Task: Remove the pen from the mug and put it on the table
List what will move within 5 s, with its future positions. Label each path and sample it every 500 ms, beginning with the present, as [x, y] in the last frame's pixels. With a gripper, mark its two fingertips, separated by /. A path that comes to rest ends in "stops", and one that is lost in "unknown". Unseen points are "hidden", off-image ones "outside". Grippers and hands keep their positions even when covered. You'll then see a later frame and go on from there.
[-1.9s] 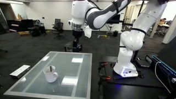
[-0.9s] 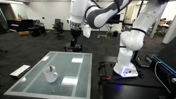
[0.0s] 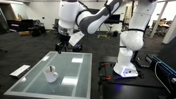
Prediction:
gripper: [66, 47]/[59, 53] [63, 50]/[55, 56] [63, 49]/[54, 56] [65, 50]/[55, 56] [62, 54]/[50, 58] [59, 59]/[47, 61] [58, 61]/[45, 64] [59, 60]/[47, 63] [60, 61]/[48, 63] stops

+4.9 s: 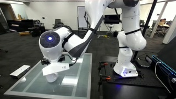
gripper: [60, 62]/[48, 64] [61, 63]/[48, 65] [57, 63]/[45, 66] [54, 65]/[46, 66] [53, 66]/[45, 67] [51, 67]/[46, 68] [52, 68]/[47, 69] stops

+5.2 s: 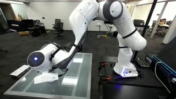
dark pen: hidden hidden hidden hidden hidden [50, 72] [50, 68] [52, 62] hidden [62, 53] [64, 53]
gripper: [53, 69]/[48, 70] [53, 69]/[48, 70] [53, 68]/[48, 69] [51, 68]/[49, 68] [50, 68]/[49, 68] [49, 67]/[47, 67] [49, 61]/[47, 62] [51, 54]/[49, 54] [57, 48]/[56, 48] [63, 46]/[61, 46] [64, 47]/[63, 47]

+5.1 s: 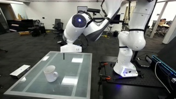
dark pen: [64, 53] [64, 52] [65, 53] [66, 53] [68, 56] [71, 59] [74, 62] [74, 67] [73, 71] [72, 73] [70, 75]
gripper: [64, 47]/[63, 47] [65, 47]/[64, 47] [64, 46]/[62, 46] [65, 47]/[64, 47] [68, 50]/[67, 50] [70, 51]/[69, 52] [72, 56]/[71, 57] [73, 62]/[72, 62] [72, 65]/[71, 65] [72, 68]/[70, 68] [73, 66]/[67, 67]

